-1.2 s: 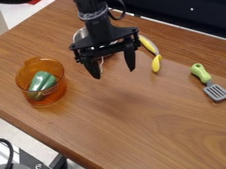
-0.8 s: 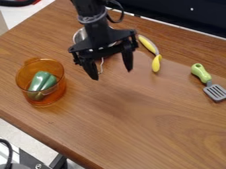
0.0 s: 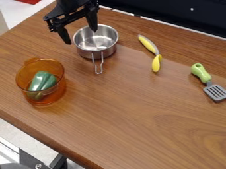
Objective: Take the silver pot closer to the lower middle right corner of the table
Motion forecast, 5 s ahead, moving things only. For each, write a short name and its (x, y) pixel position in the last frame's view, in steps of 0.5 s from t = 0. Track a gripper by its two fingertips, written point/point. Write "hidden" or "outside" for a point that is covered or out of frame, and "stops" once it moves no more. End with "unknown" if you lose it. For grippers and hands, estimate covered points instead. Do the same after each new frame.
silver pot with wire handle: (96, 42) (96, 42) (96, 42) (97, 41) (102, 40) (109, 43) (115, 45) (126, 80) (136, 100) stops
black robot gripper: (69, 44)/(95, 31) (66, 49)/(90, 36) (69, 53)/(89, 42) (76, 52)/(88, 45) (82, 51)/(87, 48) (86, 53)/(91, 49) (89, 55)/(96, 50) (97, 86)/(104, 83) (105, 107)/(113, 105) (100, 109)/(114, 106) (85, 94)/(117, 84)

